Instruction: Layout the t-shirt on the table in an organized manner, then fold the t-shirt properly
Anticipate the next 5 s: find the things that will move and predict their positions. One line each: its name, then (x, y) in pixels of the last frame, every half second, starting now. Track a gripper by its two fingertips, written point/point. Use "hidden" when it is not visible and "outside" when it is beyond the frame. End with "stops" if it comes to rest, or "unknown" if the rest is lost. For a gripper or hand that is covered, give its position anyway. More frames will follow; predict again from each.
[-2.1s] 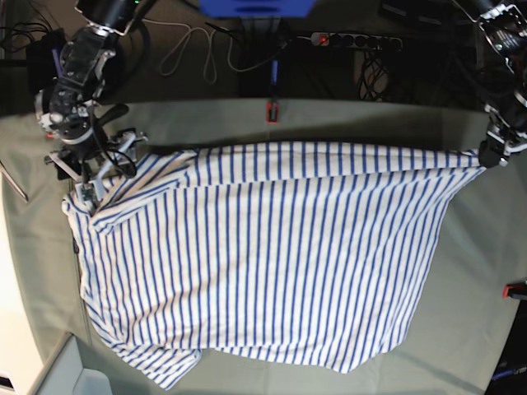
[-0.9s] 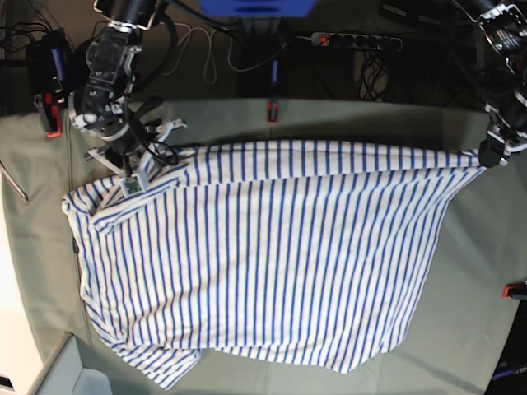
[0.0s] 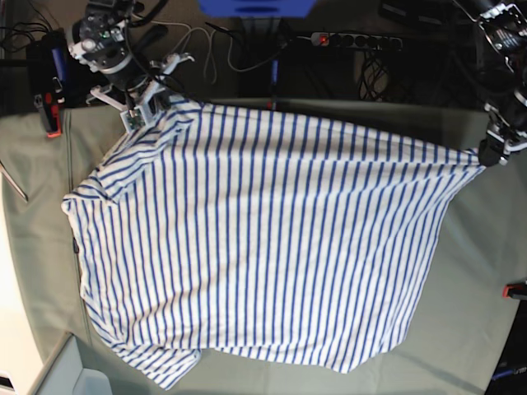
blue and white striped t-shirt: (257, 235) (257, 235) (257, 235) (257, 235) (257, 235) (256, 234) (254, 231) (253, 227) (252, 236) (253, 254) (252, 272)
robot's left gripper: (487, 160)/(486, 161) (487, 160)/(487, 161) (487, 160)/(487, 161) (487, 160)/(487, 161) (487, 160)/(487, 161) (487, 160)/(487, 161) (487, 150)/(487, 151) (486, 145)/(486, 145) (473, 176)/(472, 177) (462, 220)/(462, 221) (461, 254)/(461, 255)
robot's right gripper: (169, 105)/(161, 108) (122, 120)/(98, 124) (104, 172)/(83, 175) (122, 177)/(100, 182) (127, 164)/(106, 169) (105, 160)/(103, 160) (97, 116)/(95, 116) (78, 109)/(76, 110) (77, 145)/(74, 146) (71, 207)/(69, 207) (71, 241)/(69, 241)

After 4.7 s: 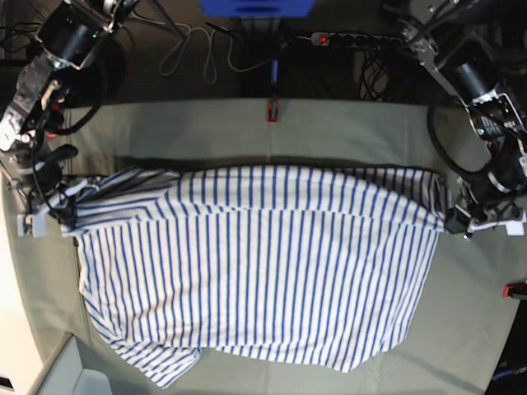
blue and white striped t-shirt: (253, 262) (252, 278) (252, 278) (252, 278) (252, 278) (252, 278) (252, 278) (252, 278) (241, 273) (226, 262) (224, 261)
robot's left gripper: (451, 227)/(451, 228) (452, 255)/(452, 256) (454, 270)/(445, 281) (456, 227)/(445, 241) (443, 212)/(430, 225) (439, 211)/(439, 212) (440, 211)/(440, 212) (448, 215)/(448, 215) (463, 246)/(463, 246) (468, 230)/(468, 230) (434, 174)/(411, 189)
robot's right gripper: (74, 221)/(72, 221) (72, 254)/(70, 254) (87, 259)/(76, 259) (67, 235)/(45, 233) (79, 198)/(56, 197) (73, 199)/(50, 198) (75, 211)/(54, 208) (86, 200)/(81, 200) (33, 212)/(30, 212) (28, 196)/(25, 195) (33, 198)/(30, 198)

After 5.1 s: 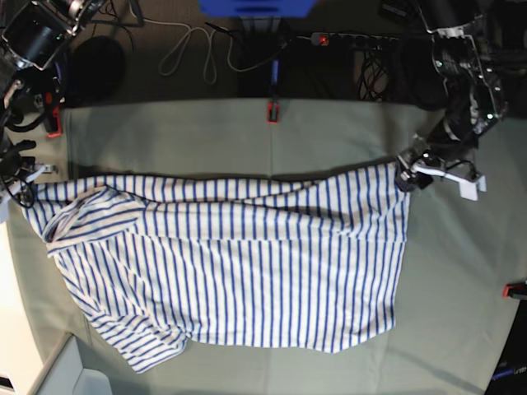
blue and white striped t-shirt: (224, 261) (224, 261) (226, 259) (221, 289) (229, 262) (236, 239) (240, 226) (242, 217) stops
robot's left gripper: (426, 170)/(404, 186) (408, 180)/(392, 193) (405, 201)/(403, 202) (439, 269)/(438, 270) (429, 225)/(427, 226) (427, 165)/(426, 165) (440, 154)/(439, 155) (440, 152)/(439, 153) (443, 151)/(441, 152) (471, 147)/(450, 162) (479, 228)/(459, 245)
robot's right gripper: (33, 197)/(30, 197) (35, 197)/(33, 197) (32, 200)/(29, 200) (15, 228)/(12, 228) (25, 193)/(22, 192) (56, 148)/(53, 148) (47, 136)/(45, 136) (62, 108)/(60, 108) (63, 113)/(46, 110) (19, 133)/(1, 126) (44, 176)/(23, 173)

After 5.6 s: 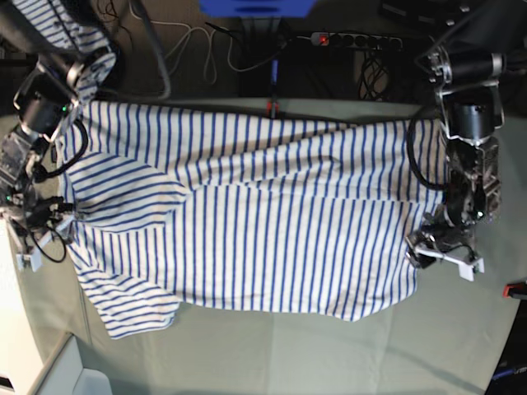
blue and white striped t-shirt: (240, 214) (240, 214) (240, 214) (238, 213) (232, 212) (226, 211) (221, 211) (221, 211) (219, 211) (218, 206) (216, 200)
robot's left gripper: (439, 248)/(416, 262) (431, 248)/(406, 257) (416, 253)/(400, 257) (390, 256)/(389, 256) (380, 257)/(379, 258) (396, 265)/(395, 265) (382, 281)/(373, 282) (391, 256)/(369, 260) (384, 255)/(360, 260) (365, 258)/(363, 258) (389, 248)/(387, 249)
robot's right gripper: (71, 237)/(51, 236) (93, 235)/(76, 231) (103, 234)/(85, 233) (90, 229)/(88, 229) (69, 224)/(67, 223) (63, 219)/(61, 218) (63, 219)/(61, 219) (63, 219)/(61, 218) (63, 215)/(61, 214) (63, 215)/(61, 214) (57, 209)/(56, 209)

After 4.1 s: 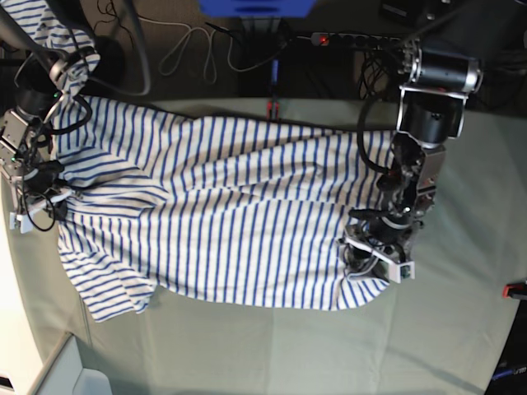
blue and white striped t-shirt: (219, 211) (217, 205) (216, 197) (215, 184) (215, 178) (217, 178) (219, 178) stops
robot's left gripper: (377, 256)/(355, 261) (366, 265)/(364, 266) (403, 245)/(401, 245) (406, 224)/(403, 225) (402, 191)/(399, 191) (448, 197)/(422, 204) (452, 211)/(427, 219) (431, 144)/(403, 150) (474, 201)/(442, 217) (436, 216)/(408, 236) (418, 213)/(389, 231)
robot's right gripper: (63, 215)/(61, 214) (63, 215)/(61, 214) (50, 205)/(48, 204) (41, 188)/(40, 188) (45, 172)/(43, 172) (37, 187)/(21, 183) (37, 192)/(21, 188) (37, 199)/(21, 194) stops

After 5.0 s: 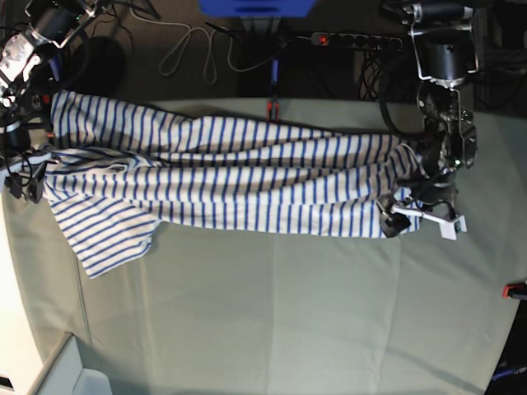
blue and white striped t-shirt: (221, 179) (221, 180) (221, 180) (222, 181) (223, 182) (224, 183) (226, 184) (227, 190) (230, 215) (232, 216) (233, 190)
robot's left gripper: (418, 213)/(389, 231) (414, 224)/(391, 239) (403, 234)/(402, 235) (406, 243)/(404, 244) (406, 243)/(405, 244) (406, 243)/(405, 244) (406, 243)/(405, 244) (413, 270)/(411, 271) (422, 314)/(421, 315) (423, 326)/(421, 327) (416, 277)/(415, 278)
robot's right gripper: (38, 199)/(22, 195) (38, 198)/(21, 194) (27, 222)/(11, 217) (76, 227)/(61, 226) (89, 226)/(71, 224) (66, 226)/(47, 222) (84, 222)/(71, 221) (69, 252)/(68, 252) (46, 312)/(44, 312) (42, 284)/(40, 284) (55, 224)/(54, 224)

